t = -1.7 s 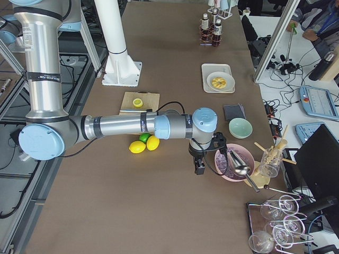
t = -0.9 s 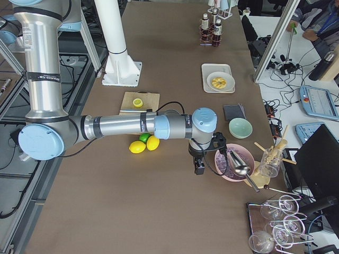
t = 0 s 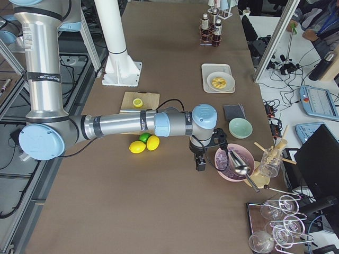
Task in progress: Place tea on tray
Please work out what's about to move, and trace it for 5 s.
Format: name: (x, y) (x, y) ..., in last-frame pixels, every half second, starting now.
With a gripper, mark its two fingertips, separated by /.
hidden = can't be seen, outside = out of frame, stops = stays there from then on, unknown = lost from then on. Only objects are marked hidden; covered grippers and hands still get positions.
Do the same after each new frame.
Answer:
robot's left gripper: outside outside outside outside outside outside outside/(200, 3) (204, 5)/(205, 10) (204, 10)/(205, 15) (204, 14)/(204, 19) (204, 16)/(204, 18)
robot's right gripper: (193, 151)/(198, 168) (193, 150)/(198, 168) (193, 149)/(198, 167) (192, 147)/(196, 165) (192, 147)/(195, 165) (192, 146)/(193, 164) (189, 145)/(192, 163) stops

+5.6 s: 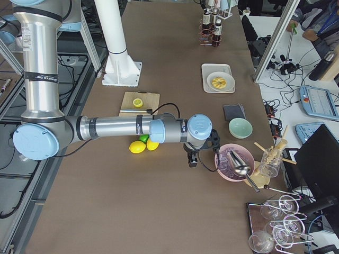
tea bottle with white cap: (206, 22) (206, 15) (206, 7) (205, 16) (202, 28) (195, 43) (185, 53) (177, 61) (177, 62) stops
robot's left gripper: (206, 11)/(206, 13) outside outside outside (203, 16)/(203, 18) (191, 36)/(191, 39) (182, 44)/(182, 47) (179, 49)/(178, 51) (178, 50)/(178, 52) stops

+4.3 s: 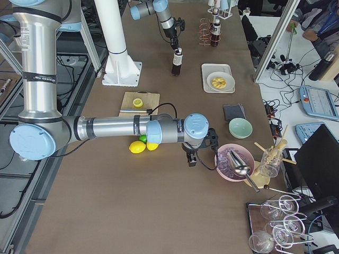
robot's left gripper: (178, 50)/(178, 53) (178, 51)/(178, 53) (177, 51)/(176, 54) (176, 51)/(176, 54) (179, 45)/(178, 50) (189, 32)/(188, 37) (195, 23)/(194, 28) (197, 13)/(196, 19) (198, 3)/(197, 9) stops
robot's right gripper: (186, 143)/(190, 161) (187, 143)/(190, 161) (188, 142)/(191, 160) (194, 135)/(197, 153) (199, 109)/(201, 126) (197, 65)/(196, 79) (188, 44)/(186, 56) (182, 42)/(181, 52) (180, 47)/(179, 55) (177, 52)/(177, 57) (178, 51)/(178, 54)

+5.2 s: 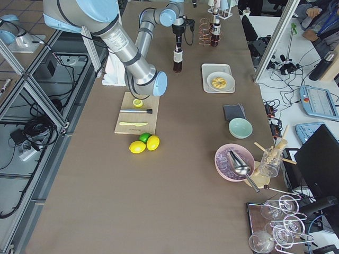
tea bottle with white cap: (178, 60) (194, 56) (209, 53) (213, 55) (217, 58) stops
robot's left gripper: (196, 2)/(195, 7) outside/(189, 1) outside outside outside outside outside outside outside outside outside
robot's right gripper: (179, 48)/(179, 51) (193, 44)/(193, 47) (213, 41)/(213, 44) (220, 45)/(220, 48) (221, 47)/(221, 50) (221, 47)/(221, 50) (221, 44)/(221, 49) (222, 31)/(223, 39) (220, 50)/(223, 60) (213, 97)/(221, 110) (201, 144)/(209, 160)

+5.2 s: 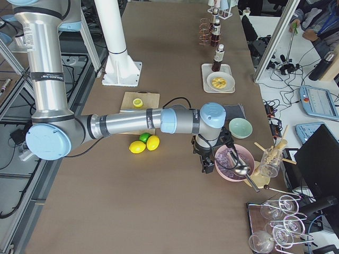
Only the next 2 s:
robot's right gripper: (194, 155)/(203, 172) (188, 164)/(196, 182) stops

